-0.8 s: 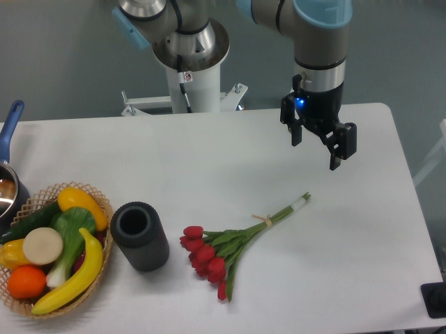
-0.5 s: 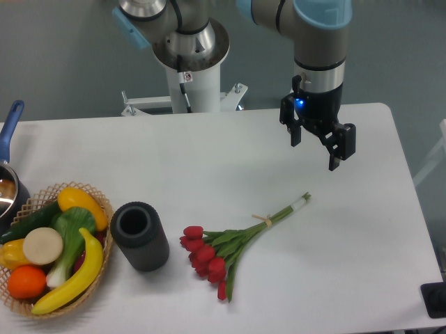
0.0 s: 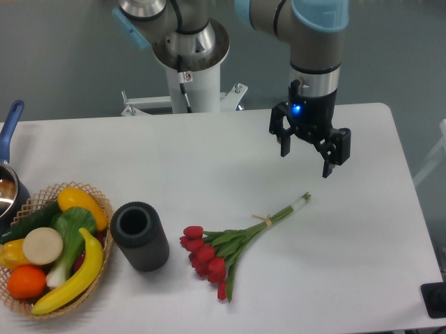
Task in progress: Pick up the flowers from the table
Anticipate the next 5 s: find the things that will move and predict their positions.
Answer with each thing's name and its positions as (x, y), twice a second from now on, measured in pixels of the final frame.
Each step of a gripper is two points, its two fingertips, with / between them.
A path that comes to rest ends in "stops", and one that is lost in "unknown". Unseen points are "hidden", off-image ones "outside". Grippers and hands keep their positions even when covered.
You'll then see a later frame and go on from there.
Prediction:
red tulip bouquet: (230, 246) (230, 246) (230, 246) (230, 246) (230, 246) (230, 246) (230, 246) (230, 247) (231, 244) (239, 233) (248, 221)
gripper: (323, 174)/(285, 154) (317, 188)/(278, 171) (302, 212)/(264, 194) (280, 228)/(247, 205) (268, 234)/(237, 209) (263, 242)/(234, 217) (257, 248)/(229, 223) (246, 256)/(220, 230) (239, 252)/(224, 236) (236, 246)/(228, 238) (251, 235)/(242, 227)

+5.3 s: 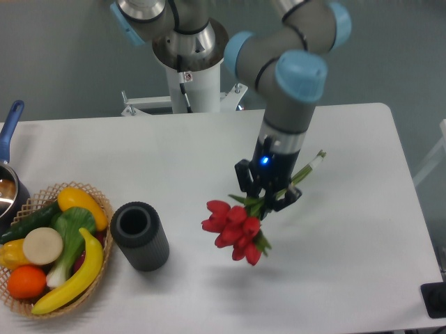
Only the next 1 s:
red tulip bouquet: (252, 215) (262, 197) (275, 185)
gripper: (261, 217)/(250, 210) (277, 198)/(263, 191) (285, 189)/(270, 182)

